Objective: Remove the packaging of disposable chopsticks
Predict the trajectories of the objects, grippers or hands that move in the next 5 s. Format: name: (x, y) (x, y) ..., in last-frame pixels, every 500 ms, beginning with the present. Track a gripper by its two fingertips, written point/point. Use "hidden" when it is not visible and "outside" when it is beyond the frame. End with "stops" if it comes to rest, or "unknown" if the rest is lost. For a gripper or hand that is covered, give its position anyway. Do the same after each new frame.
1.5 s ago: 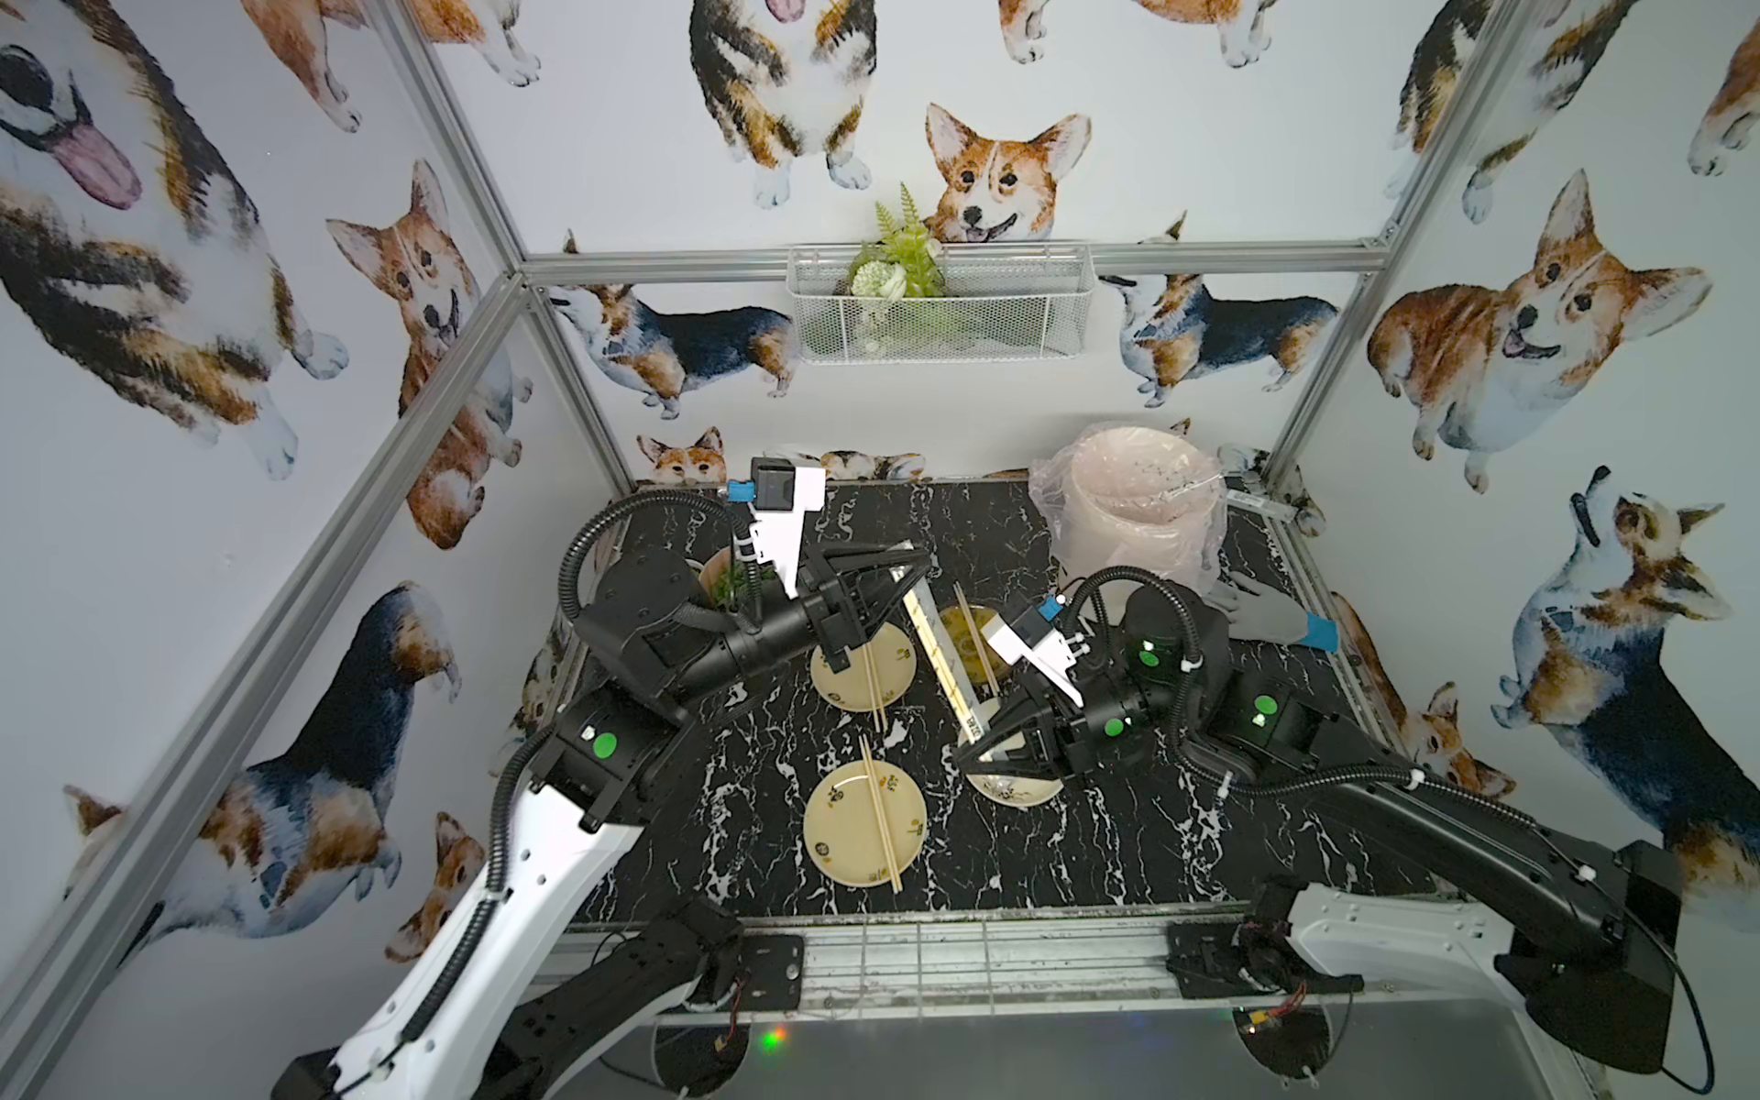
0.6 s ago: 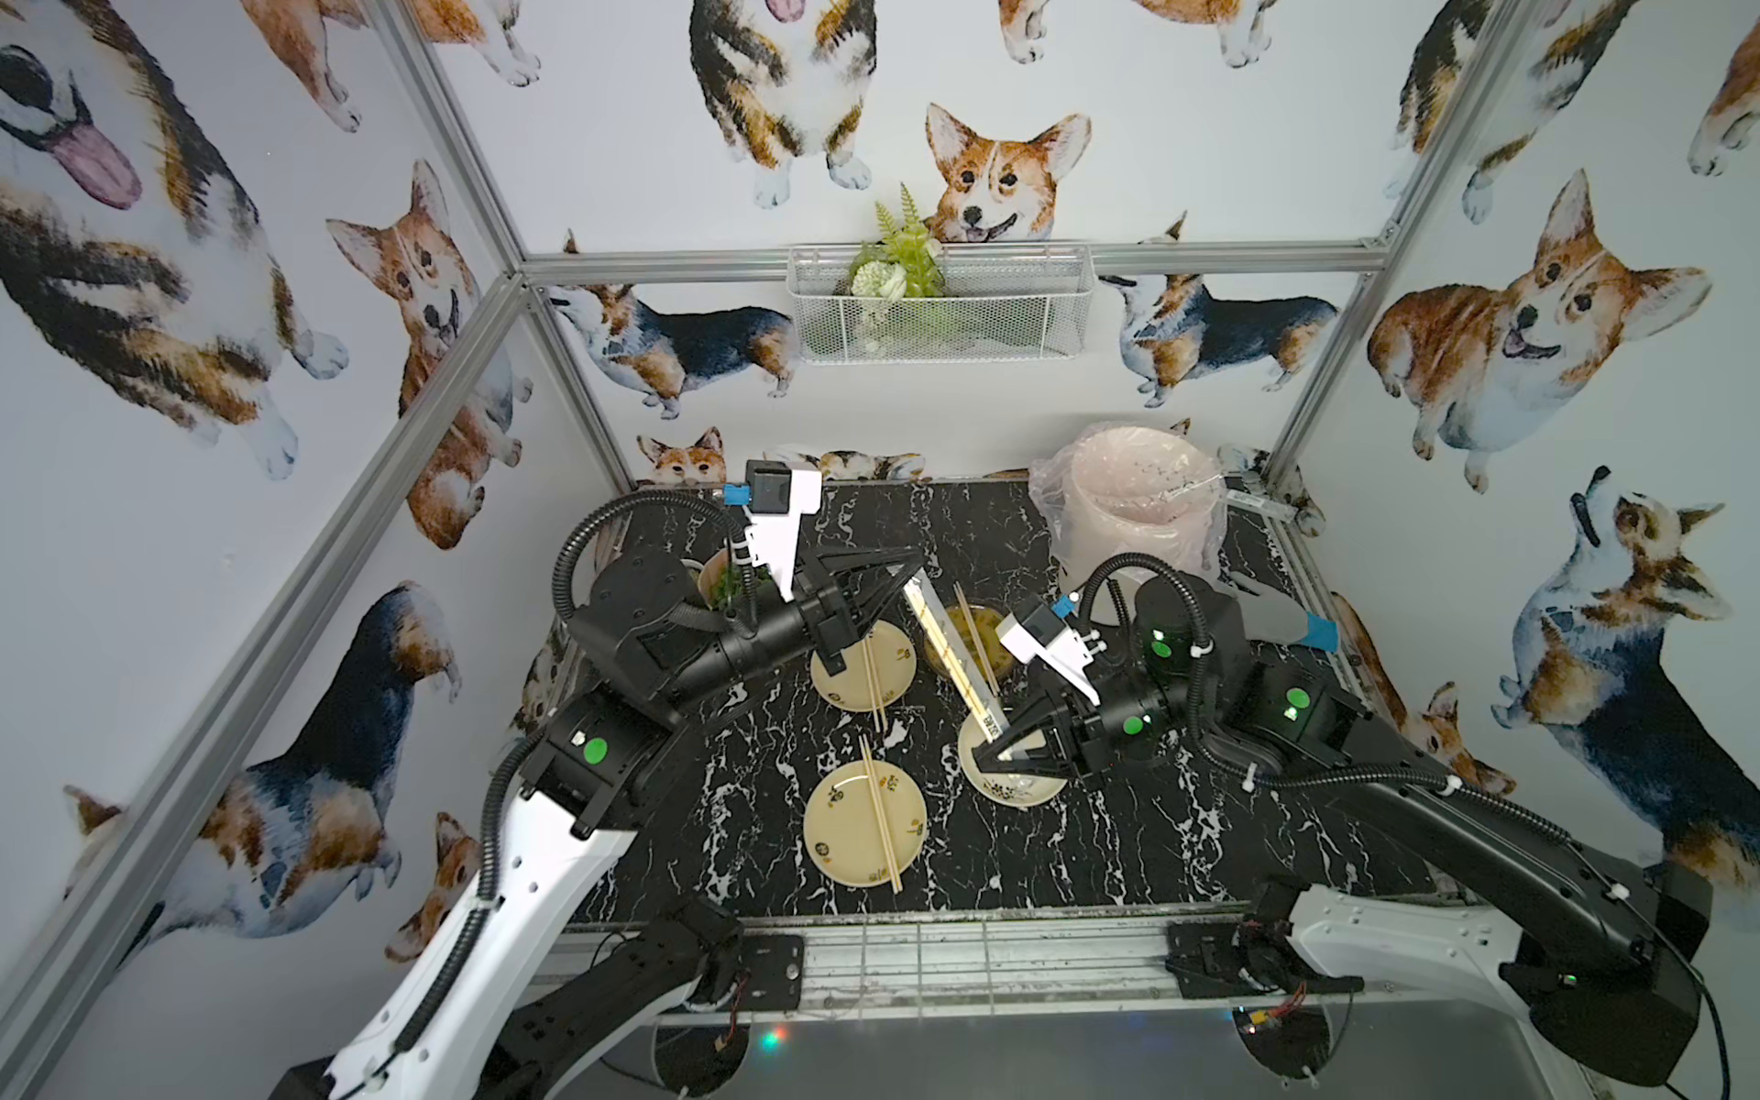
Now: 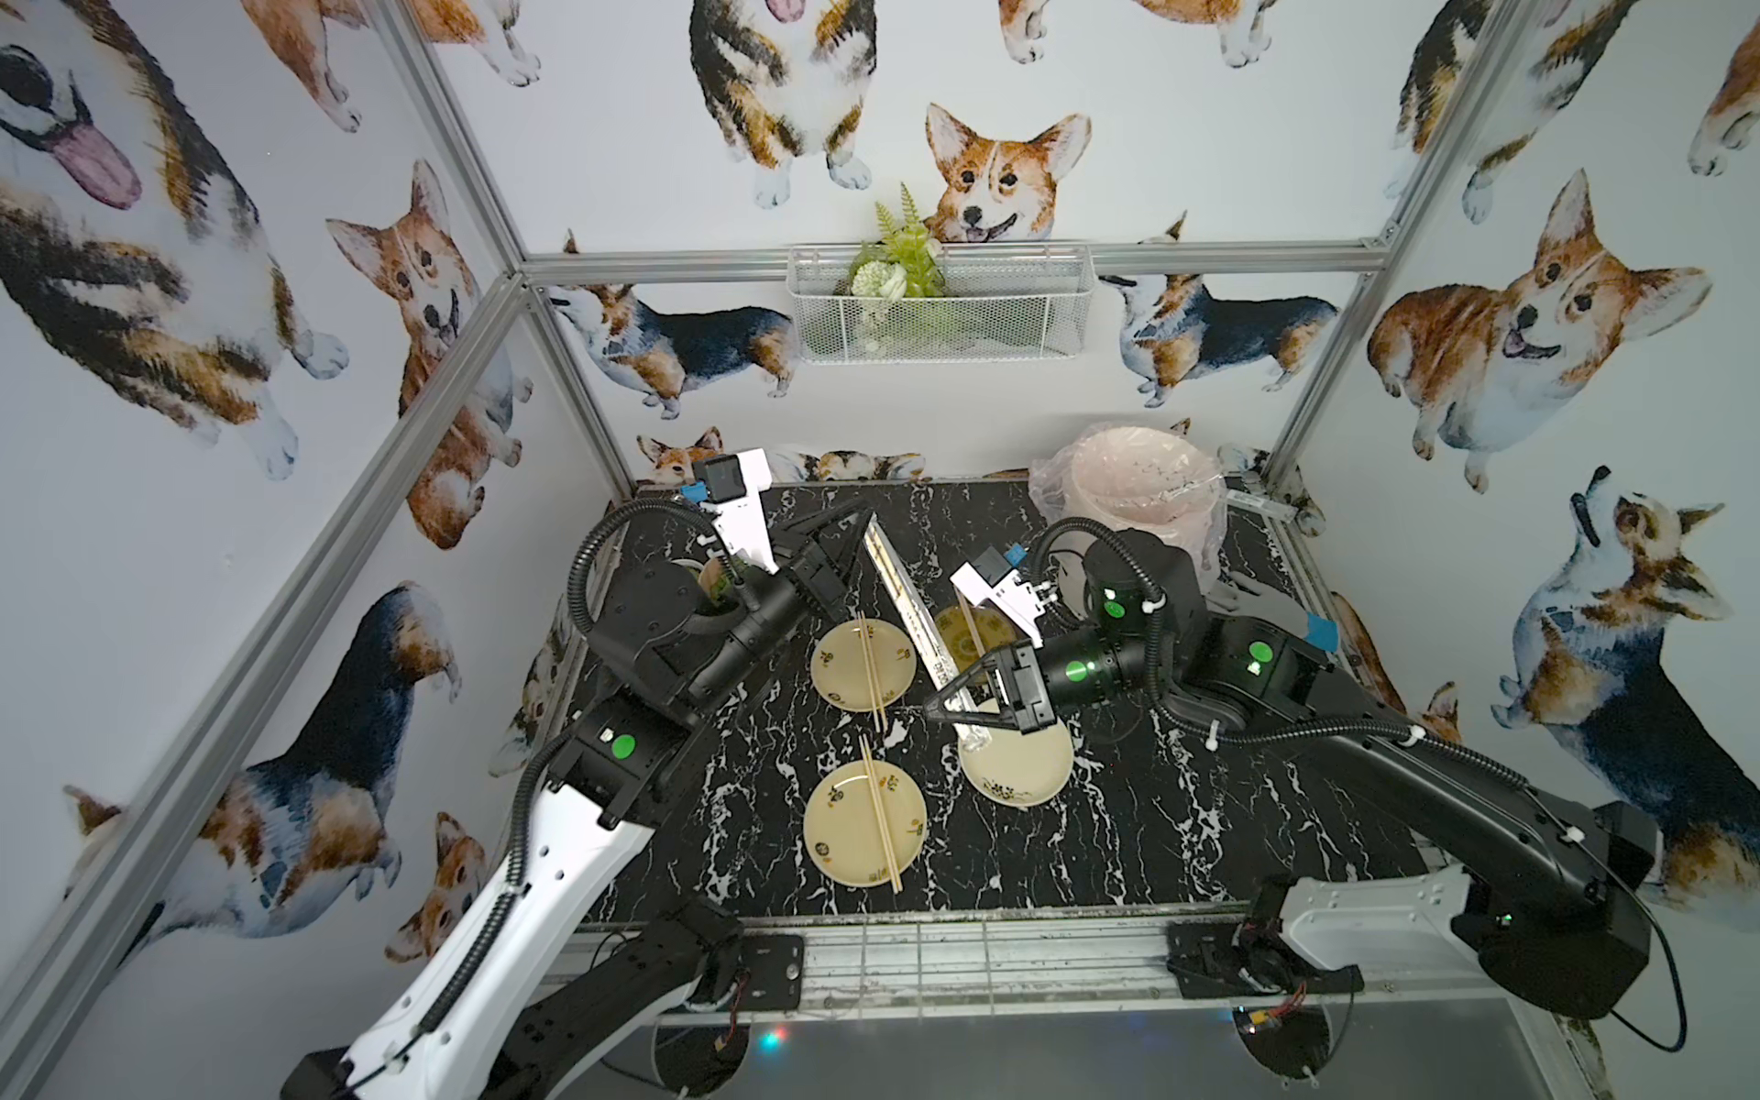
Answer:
wooden disposable chopsticks: (919, 624) (916, 621) (913, 619) (923, 578) (939, 613) (948, 631) (929, 608) (891, 586) (902, 577) (910, 571) (923, 569)
clear plastic chopstick wrapper: (921, 630) (918, 627) (916, 624) (924, 625) (942, 658) (952, 673) (941, 657) (916, 632) (927, 624) (934, 618) (943, 617)
left gripper: (869, 506)/(872, 517) (873, 502)/(876, 513) (877, 498)/(880, 509) (914, 556)/(917, 567) (899, 545)/(911, 566) (947, 557)/(962, 576) (927, 553)/(932, 566) (885, 531)/(891, 542) (897, 520)/(902, 531) (906, 510)/(911, 521) (923, 508)/(928, 519)
right gripper: (924, 704)/(927, 715) (910, 693)/(913, 704) (897, 682)/(899, 693) (905, 601)/(908, 615) (920, 646)/(923, 658) (929, 678)/(932, 689) (929, 698)/(932, 709) (946, 737)/(951, 751) (935, 723)/(941, 737) stops

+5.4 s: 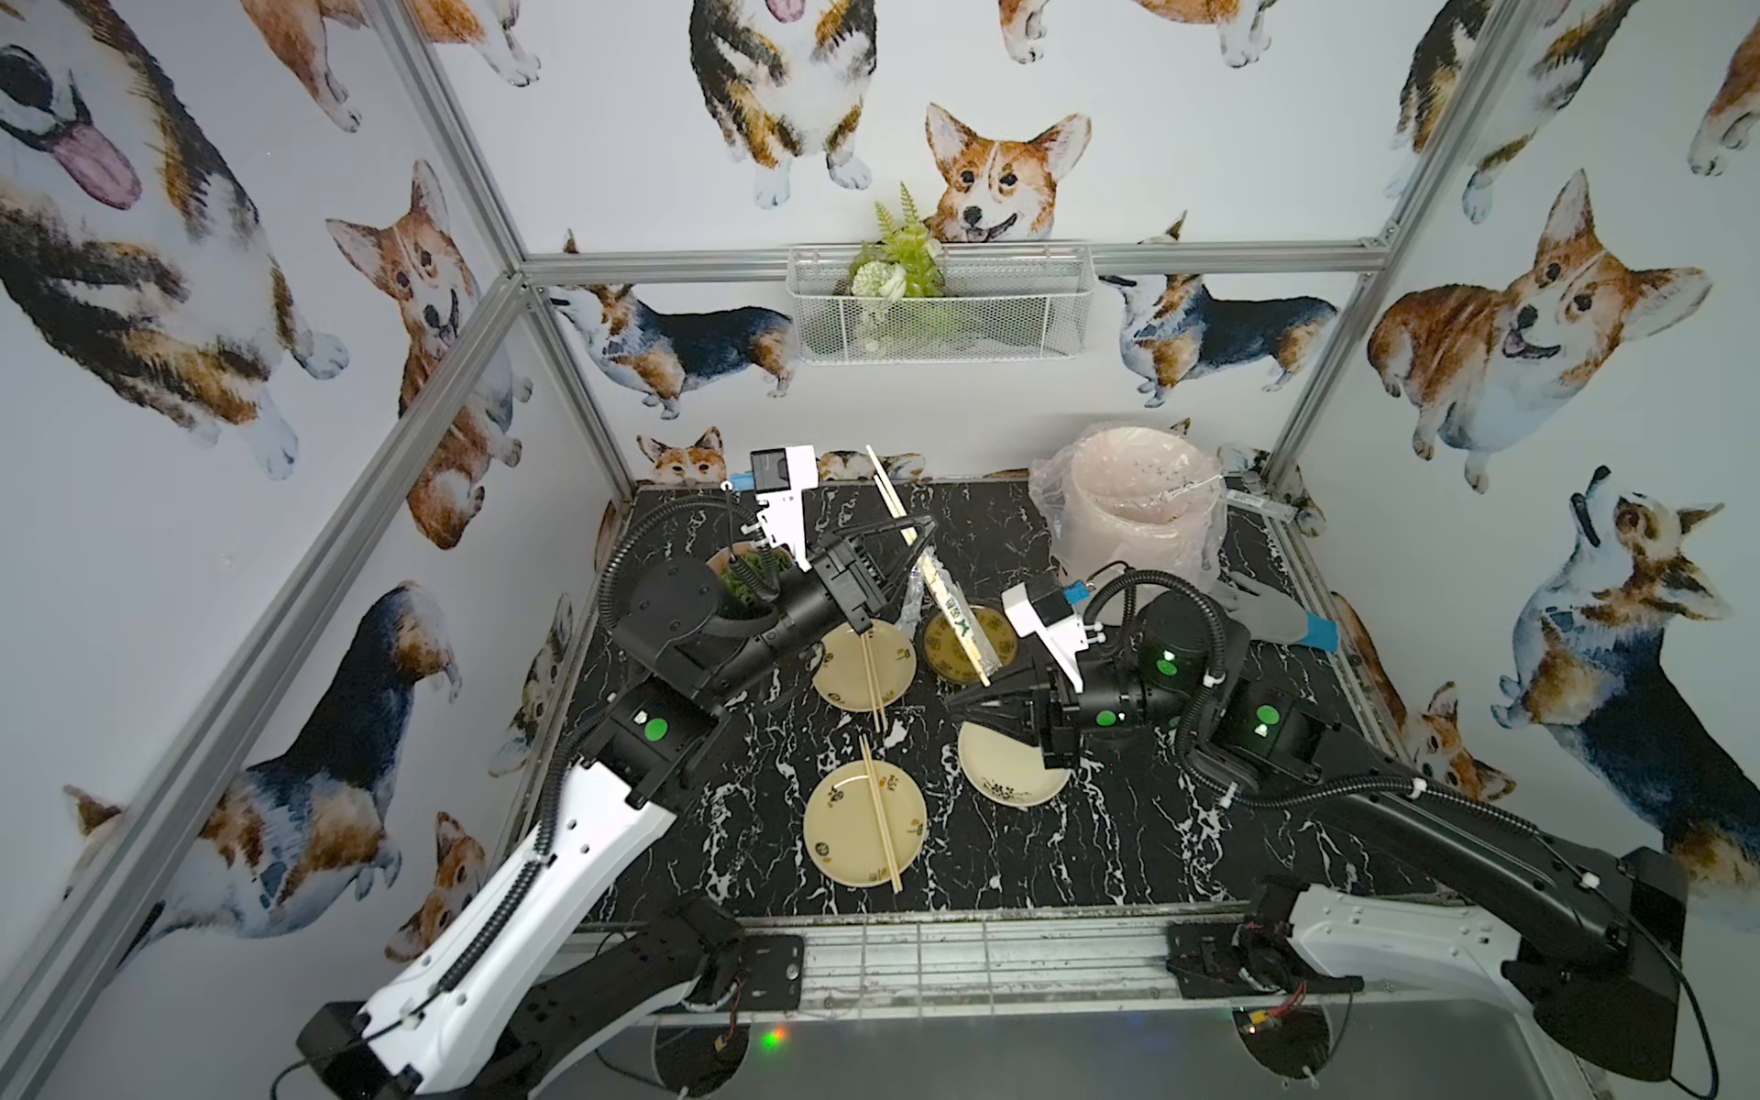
wooden disposable chopsticks: (929, 569) (929, 574) (929, 578) (919, 579) (901, 577) (883, 575) (888, 569) (861, 578) (833, 588) stops
clear plastic chopstick wrapper: (951, 621) (953, 634) (954, 647) (956, 660) (958, 674) (960, 687) (963, 693) hidden hidden hidden hidden
left gripper: (932, 517)/(935, 528) (937, 531)/(940, 542) (941, 544)/(944, 555) (931, 546)/(934, 557) (909, 540)/(914, 551) (888, 533)/(894, 544) (902, 533)/(907, 544) (873, 544)/(879, 555) (845, 554)/(850, 565) stops
right gripper: (946, 701)/(949, 712) (960, 683)/(963, 716) (974, 665)/(976, 719) (984, 665)/(987, 727) (993, 679)/(997, 737) (1001, 693)/(1007, 748) (968, 698)/(971, 709) (1046, 611)/(1051, 622) (1124, 524)/(1131, 535) (1143, 483)/(1153, 494) (1136, 474)/(1147, 485)

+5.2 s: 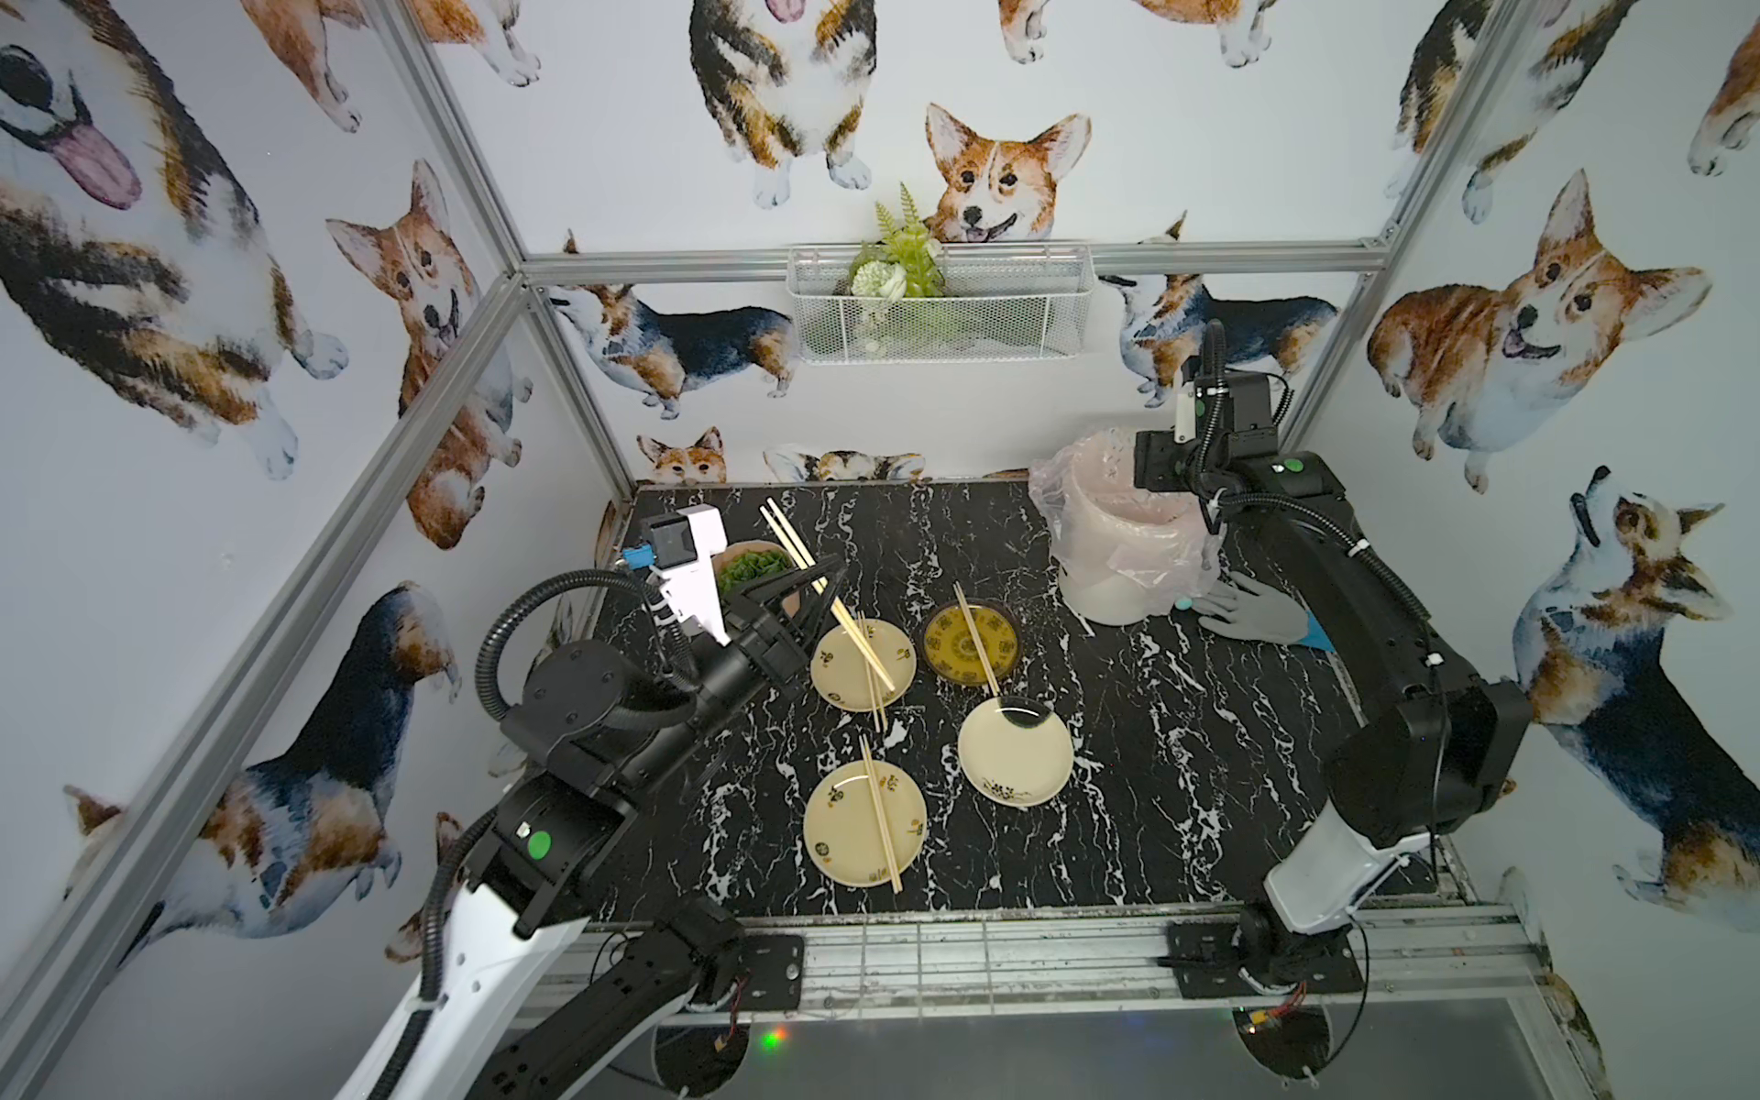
right gripper: (1136, 470)/(1147, 481) (1134, 477)/(1145, 488) (1138, 478)/(1150, 489) (1150, 487)/(1161, 498) (1161, 498)/(1171, 509) (1174, 503)/(1185, 514) (1147, 440)/(1158, 454) (1183, 484)/(1193, 498) (1199, 478)/(1210, 492) stops

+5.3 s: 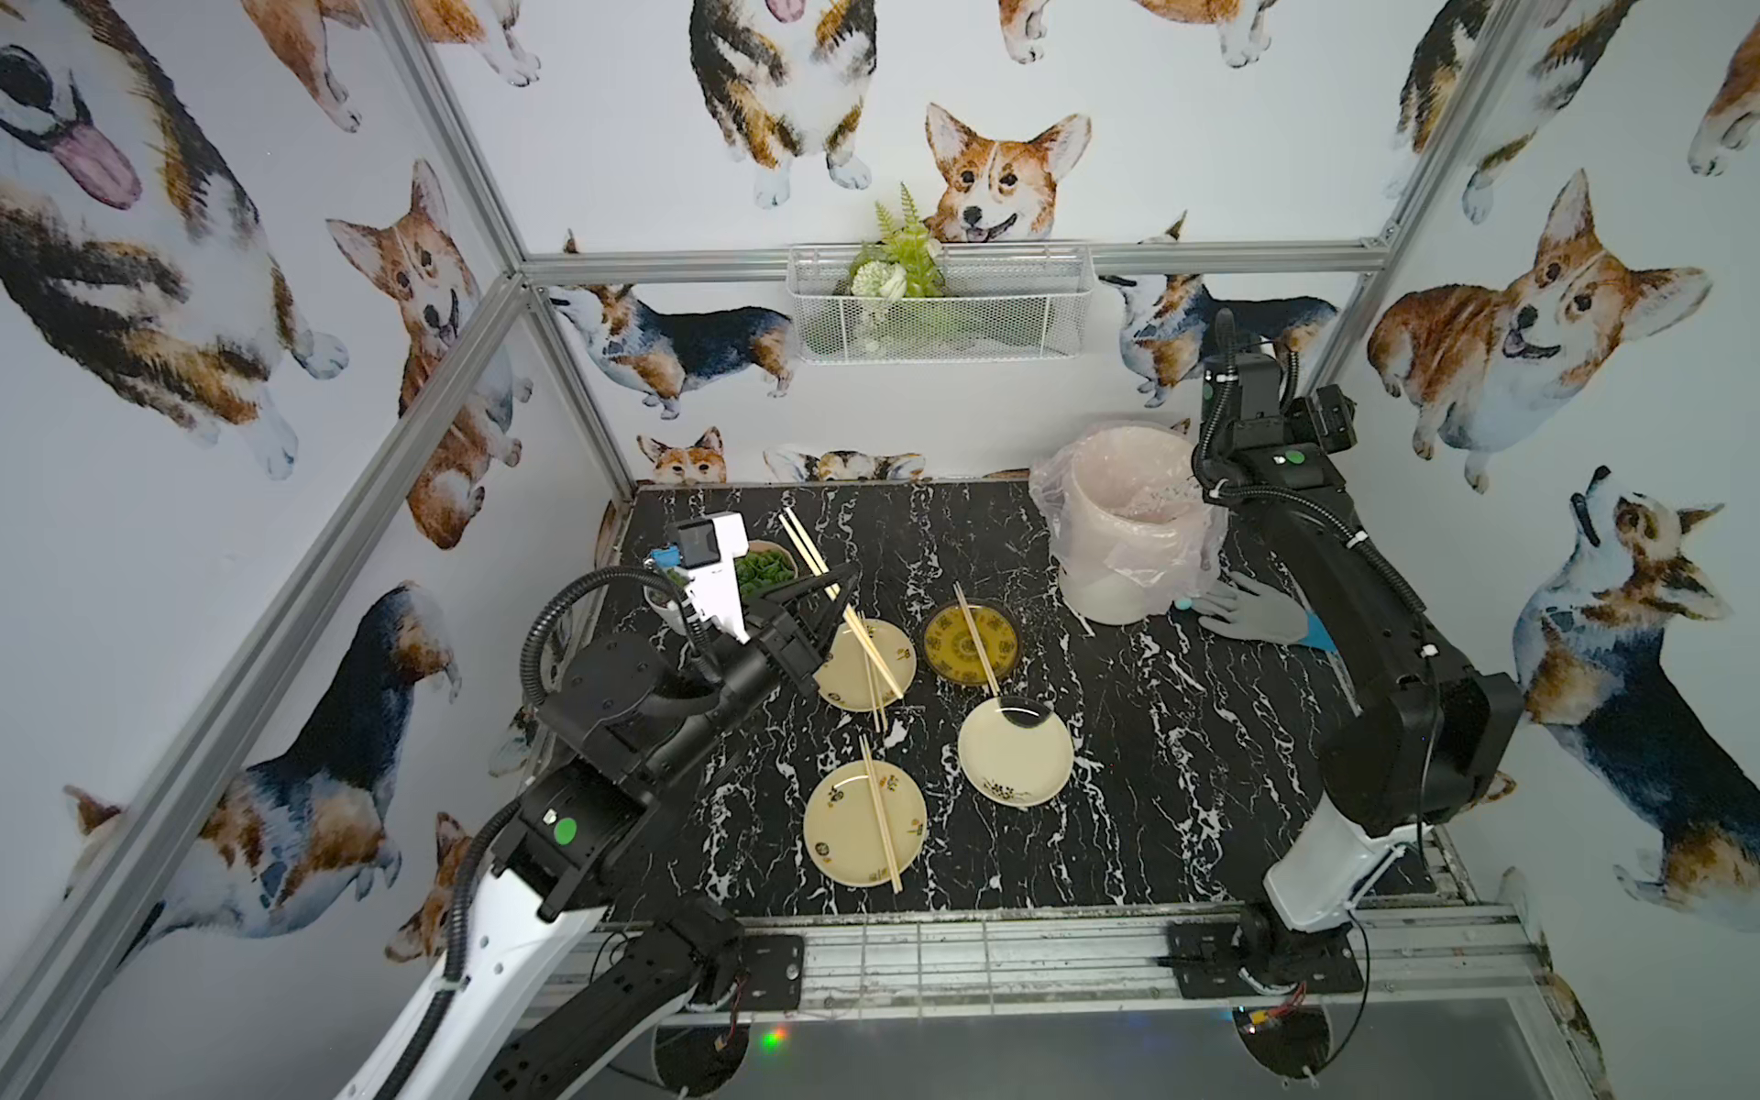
wooden disposable chopsticks: (841, 599) (861, 606) (885, 611) (905, 617) (912, 626) (946, 657) (1020, 756) (1000, 769) stops
left gripper: (855, 566)/(861, 577) (879, 570)/(884, 581) (907, 574)/(911, 585) (932, 579)/(934, 590) (924, 585)/(928, 597) (875, 575)/(899, 594) (866, 583)/(894, 597) (856, 588)/(881, 602) (855, 588)/(880, 602) (852, 591)/(876, 605) (825, 608)/(849, 623)
right gripper: (1193, 462)/(1207, 495) (1102, 493)/(1114, 524) (1023, 543)/(1029, 572) (948, 594)/(948, 620) (906, 656)/(909, 667) (935, 682)/(938, 693) (1015, 762)/(1023, 770) (992, 780)/(1005, 788) (991, 778)/(1008, 786) (997, 770)/(1016, 779) (1033, 726)/(1046, 746)

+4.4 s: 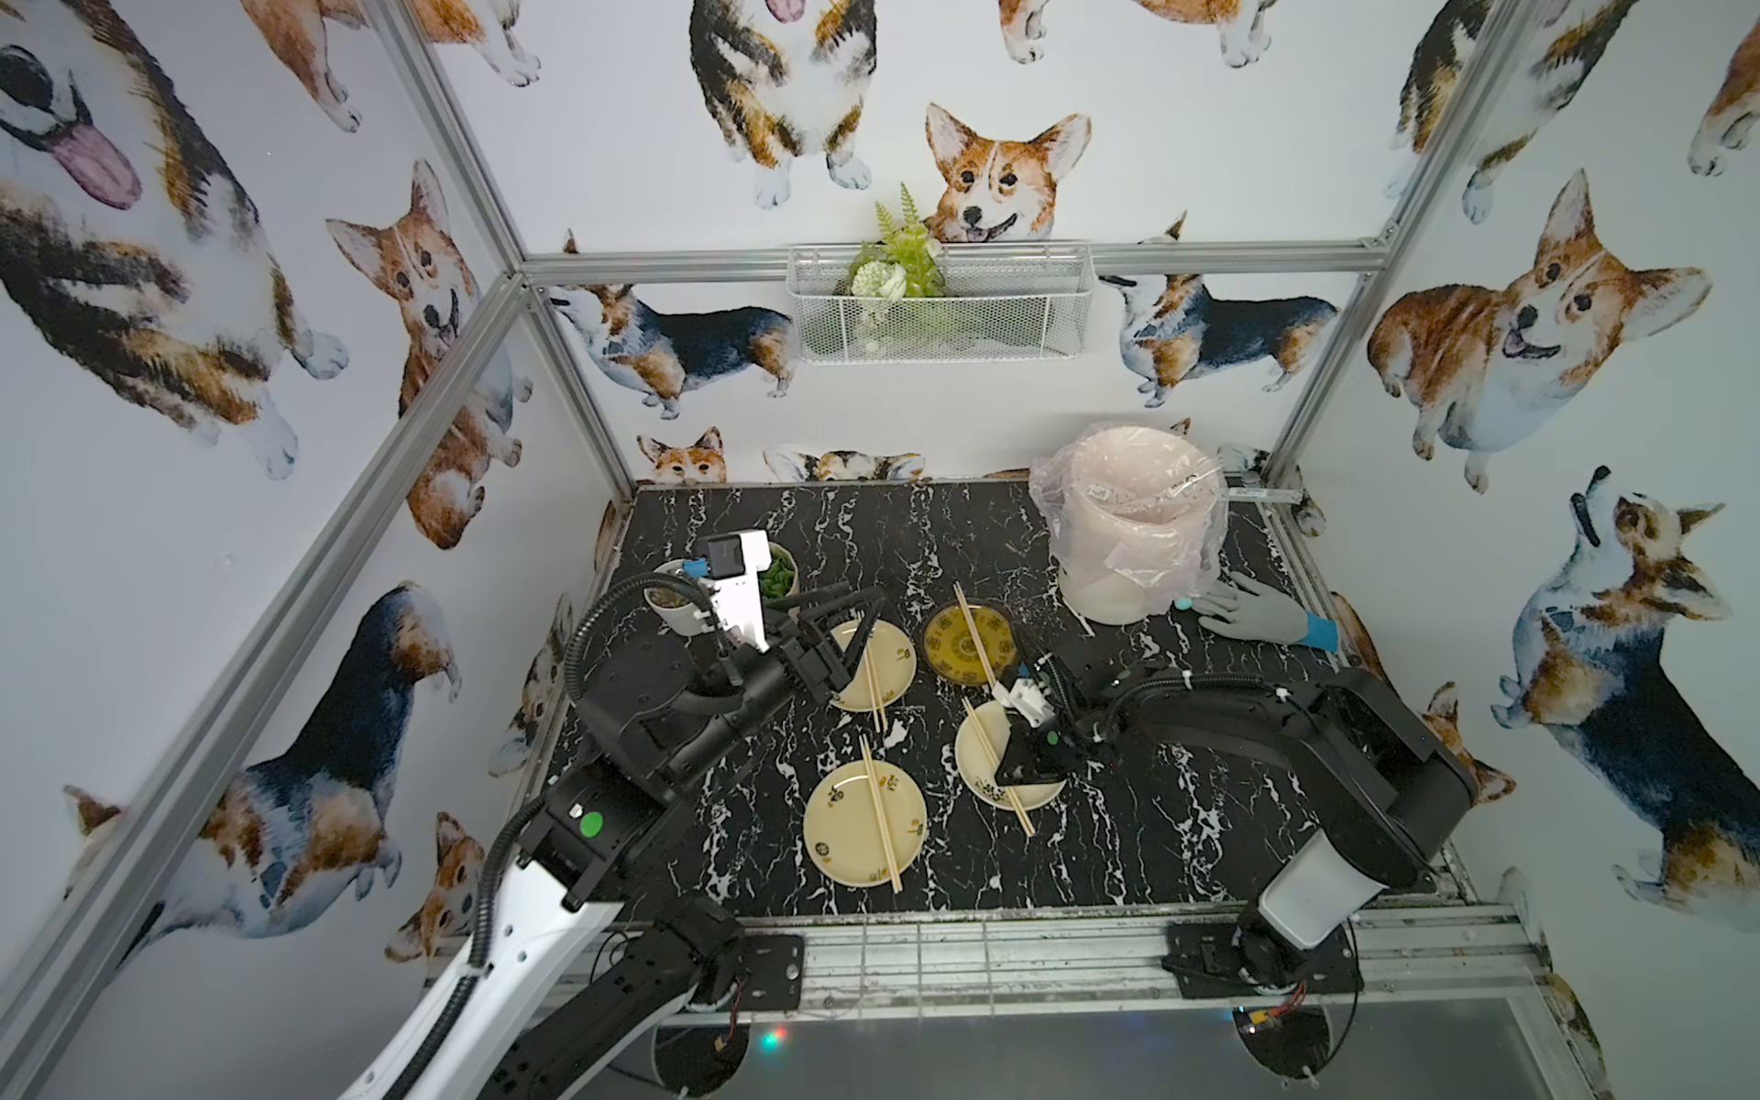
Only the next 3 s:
left gripper: (855, 588)/(880, 602) (829, 606)/(852, 621) (803, 623)/(825, 639) (718, 633)/(745, 640) (681, 624)/(712, 630) (719, 646)/(747, 656) (767, 696)/(792, 704)
right gripper: (993, 775)/(1012, 784) (1028, 732)/(1042, 751) (1064, 688)/(1072, 717) (1159, 658)/(1176, 679) (1200, 632)/(1221, 648) (1189, 642)/(1207, 658) (1185, 676)/(1202, 690)

